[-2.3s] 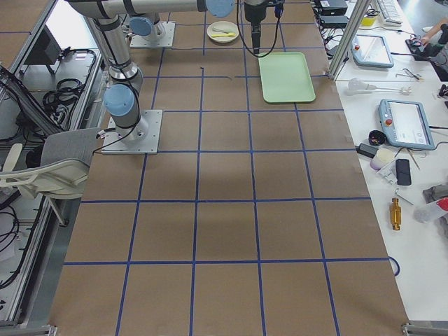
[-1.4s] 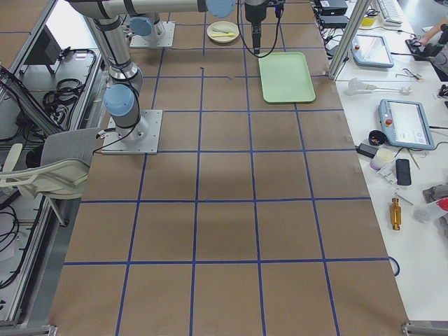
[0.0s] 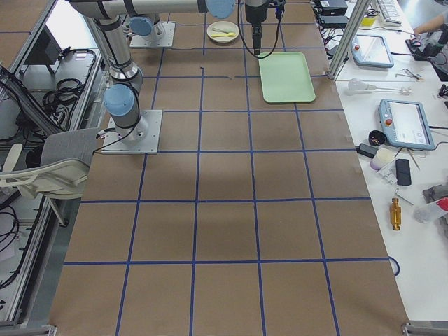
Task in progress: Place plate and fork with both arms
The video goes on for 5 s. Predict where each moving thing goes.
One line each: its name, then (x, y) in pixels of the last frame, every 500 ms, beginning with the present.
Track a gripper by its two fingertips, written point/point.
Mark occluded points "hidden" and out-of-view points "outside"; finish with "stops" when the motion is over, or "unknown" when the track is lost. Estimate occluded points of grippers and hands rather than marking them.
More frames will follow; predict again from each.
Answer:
robot's left gripper: outside outside outside outside outside outside/(234, 0) (230, 1)/(230, 6) (227, 13)/(226, 18) (225, 19)/(224, 23) (224, 21)/(224, 24) (223, 24)/(223, 24)

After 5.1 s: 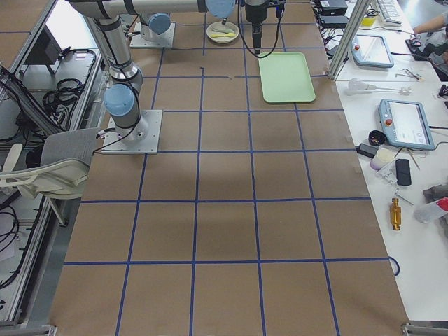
cream round plate: (223, 32) (228, 30) (234, 28) (245, 34) (260, 42) (274, 51) (280, 62) (283, 72) (283, 74) stops
yellow fork: (223, 34) (229, 32) (234, 31) (246, 37) (260, 45) (274, 54) (280, 66) (284, 75) (283, 78) stops
pale green spoon: (221, 30) (226, 28) (232, 26) (243, 32) (256, 41) (269, 49) (275, 61) (279, 70) stops
robot's left gripper: (223, 24)/(223, 24) (225, 23)/(225, 23) (230, 19)/(230, 19) (242, 21)/(242, 21) (253, 28)/(253, 28) (266, 41)/(267, 41) (276, 53)/(276, 53) (277, 61)/(277, 61) (277, 62)/(278, 63) (277, 51)/(279, 55) (264, 16)/(264, 24)
robot's right gripper: (258, 39)/(258, 54) (258, 39)/(258, 54) (258, 39)/(258, 53) (258, 39)/(258, 54) (258, 39)/(258, 53) (258, 39)/(258, 53) (258, 39)/(258, 53) (258, 39)/(258, 54) (258, 39)/(258, 54) (258, 39)/(258, 54) (268, 50)/(269, 64)

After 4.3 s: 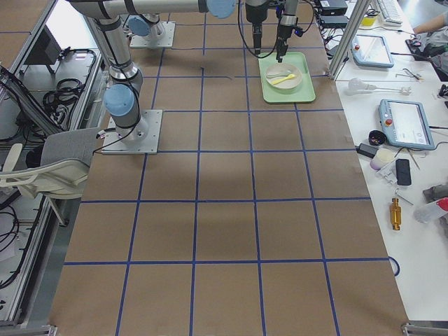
robot's left gripper: (277, 60)/(279, 62) (272, 35)/(273, 42) outside/(254, 5) outside outside outside stops
robot's right gripper: (258, 39)/(258, 54) (261, 42)/(262, 57) (271, 58)/(274, 72) (273, 67)/(279, 80) (275, 71)/(282, 81) (278, 76)/(283, 83) (277, 78)/(281, 84) (275, 77)/(280, 84) (275, 79)/(279, 84) (276, 79)/(278, 82) (280, 74)/(282, 77)

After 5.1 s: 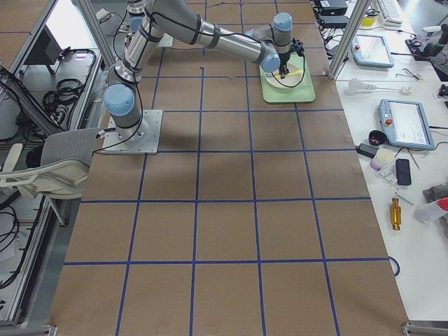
yellow fork: (289, 74) (287, 83) (285, 90) (285, 94) (286, 98) stops
robot's right gripper: (281, 75)/(282, 78) (282, 84)/(282, 87) (279, 90)/(280, 93) (279, 89)/(279, 94) (278, 72)/(279, 86) (265, 57)/(265, 71) (250, 44)/(250, 58) (249, 40)/(250, 54) stops

